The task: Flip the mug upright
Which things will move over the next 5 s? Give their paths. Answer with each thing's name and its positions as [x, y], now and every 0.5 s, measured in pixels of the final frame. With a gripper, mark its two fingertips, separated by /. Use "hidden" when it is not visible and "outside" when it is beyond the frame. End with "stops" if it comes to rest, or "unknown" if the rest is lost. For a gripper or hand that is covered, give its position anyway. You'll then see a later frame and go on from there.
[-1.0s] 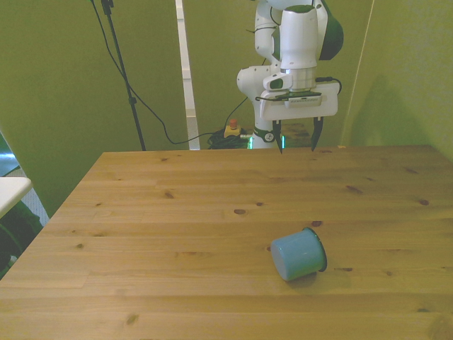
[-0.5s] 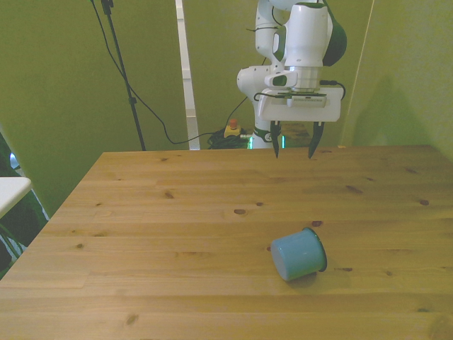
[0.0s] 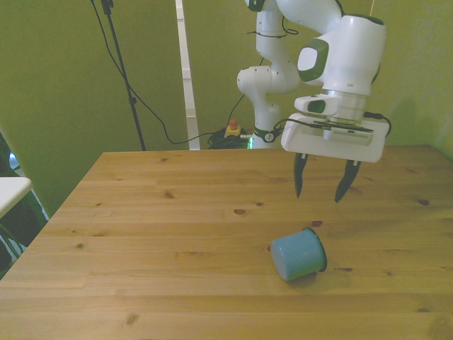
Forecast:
blue enamel mug: [299, 254] [299, 254] [299, 254] [294, 255] [288, 256] [288, 256] [288, 256] [282, 255] [312, 229] [334, 212] [346, 208]
gripper: [302, 195]/[338, 200] [306, 211]/[342, 221] [297, 216]/[326, 236] [278, 209]/[300, 239] [268, 219]/[288, 250] [263, 220]/[283, 251] [268, 226]/[281, 246] [272, 233]/[278, 241] [290, 225]/[290, 225] [326, 192]/[326, 192] [320, 209]/[320, 209]

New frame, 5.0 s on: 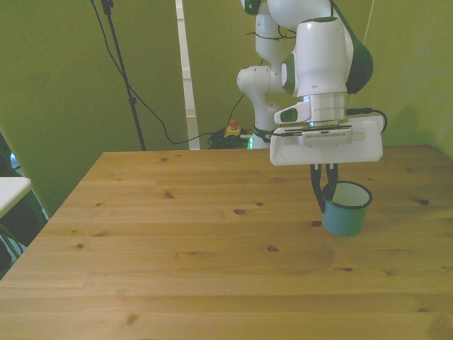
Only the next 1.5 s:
blue enamel mug: [346, 208] [309, 221] [305, 227] [309, 228]
gripper: [320, 209]/[320, 209] [290, 219]/[290, 219] [284, 225]/[284, 225] [288, 221]/[293, 222]

